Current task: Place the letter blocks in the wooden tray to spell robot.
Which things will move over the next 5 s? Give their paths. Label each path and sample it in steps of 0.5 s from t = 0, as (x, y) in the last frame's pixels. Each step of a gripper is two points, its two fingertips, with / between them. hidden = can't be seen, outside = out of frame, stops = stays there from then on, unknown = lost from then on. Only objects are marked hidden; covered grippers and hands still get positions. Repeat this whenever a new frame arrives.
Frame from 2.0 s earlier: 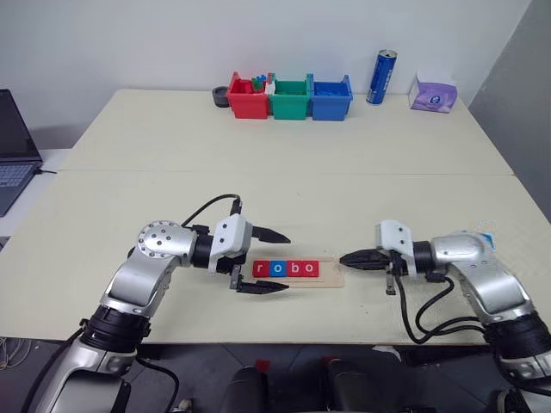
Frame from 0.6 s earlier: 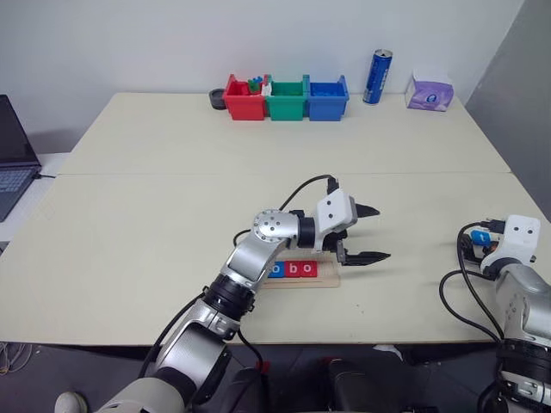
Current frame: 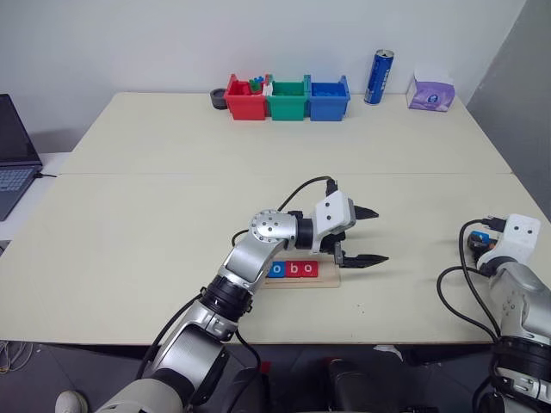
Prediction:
blue letter t block: (480, 238) (429, 249) (379, 259) (369, 264) (369, 264) (369, 264) (367, 263) (354, 258) (341, 264) (329, 269) (329, 265)
left gripper: (379, 216)/(389, 258) (348, 227)/(356, 271) (318, 239)/(322, 285) (313, 239)/(317, 285) (316, 235)/(319, 281) (319, 233)/(322, 280) (317, 234)/(319, 280) (310, 237)/(310, 284) (301, 236)/(302, 282) (292, 234)/(294, 280) (293, 235)/(294, 280)
right gripper: (480, 232)/(475, 244) (430, 243)/(426, 255) (380, 254)/(377, 266) (366, 246)/(370, 266) (361, 232)/(373, 264) (364, 243)/(360, 279) (363, 251)/(361, 280) (352, 250)/(350, 268) (339, 255)/(338, 273) (326, 261)/(326, 279) (327, 256)/(326, 274)

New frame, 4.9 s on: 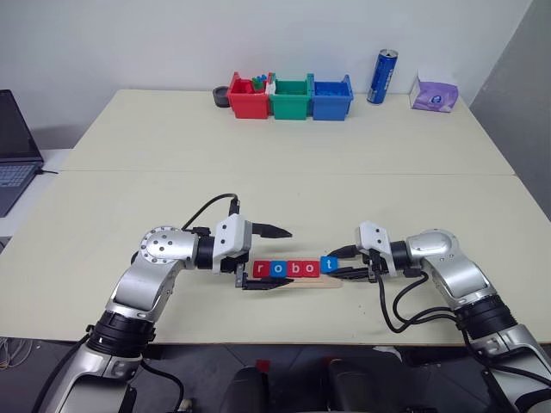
right gripper: (327, 256)/(326, 274) (327, 258)/(327, 276) (325, 255)/(327, 286) (329, 257)/(331, 282) (335, 264)/(336, 274) (334, 268)/(334, 271) (326, 271)/(326, 273) (318, 274)/(318, 277) stops

